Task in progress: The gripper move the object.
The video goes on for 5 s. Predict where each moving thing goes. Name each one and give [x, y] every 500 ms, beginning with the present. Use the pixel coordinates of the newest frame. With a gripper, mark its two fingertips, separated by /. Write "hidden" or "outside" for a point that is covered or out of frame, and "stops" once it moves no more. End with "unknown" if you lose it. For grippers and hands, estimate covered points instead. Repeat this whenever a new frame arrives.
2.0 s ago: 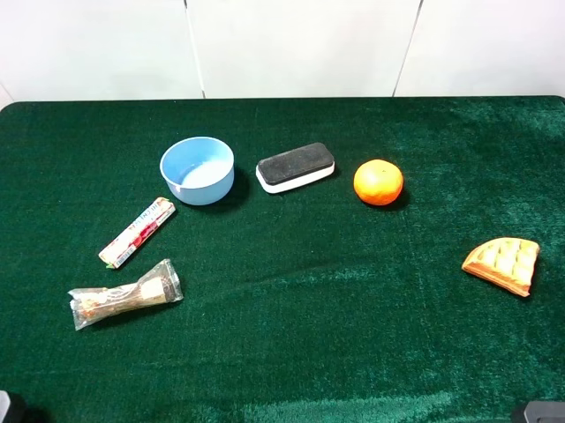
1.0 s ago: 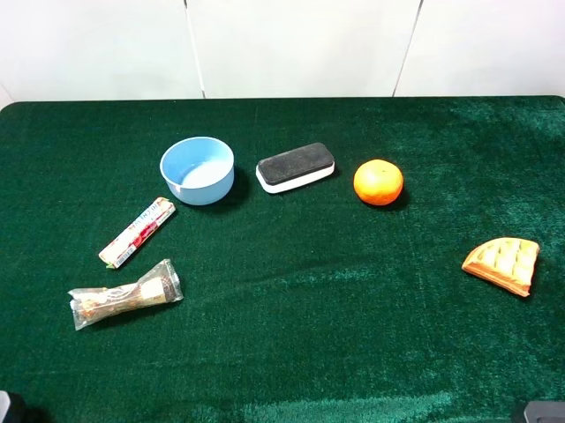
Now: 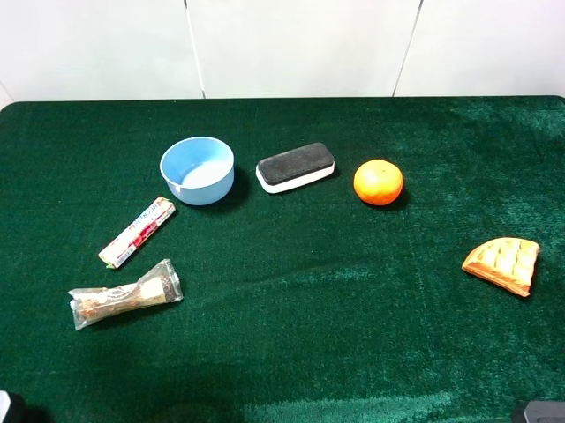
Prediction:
orange mandarin: [378, 182] [378, 182] [378, 182] [378, 182] [378, 182] [378, 182] [378, 182] [378, 183] [380, 185] [379, 185] [369, 171]
black robot gripper: outside [109, 160]/[113, 151] [220, 164]/[221, 156] [326, 177]/[324, 168] [350, 189]/[346, 166] [373, 200]/[365, 163] [380, 202]/[371, 164] [383, 208]/[373, 169] [384, 204]/[375, 174] [383, 203]/[374, 174] [375, 189]/[365, 159]

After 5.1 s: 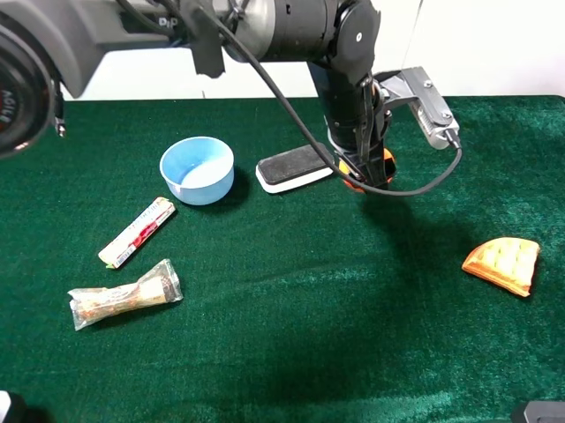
orange mandarin: [367, 168] [336, 179] [283, 216] [254, 246] [249, 252] stops
black robot gripper: [374, 187]/[364, 157] [345, 201]/[333, 167] [285, 241]/[284, 205] [257, 273]/[258, 234] [252, 278]/[253, 240] [252, 281]/[253, 238] [249, 282]/[252, 233] [241, 267]/[249, 231] [198, 221]/[223, 197] [134, 165]/[144, 147] outside

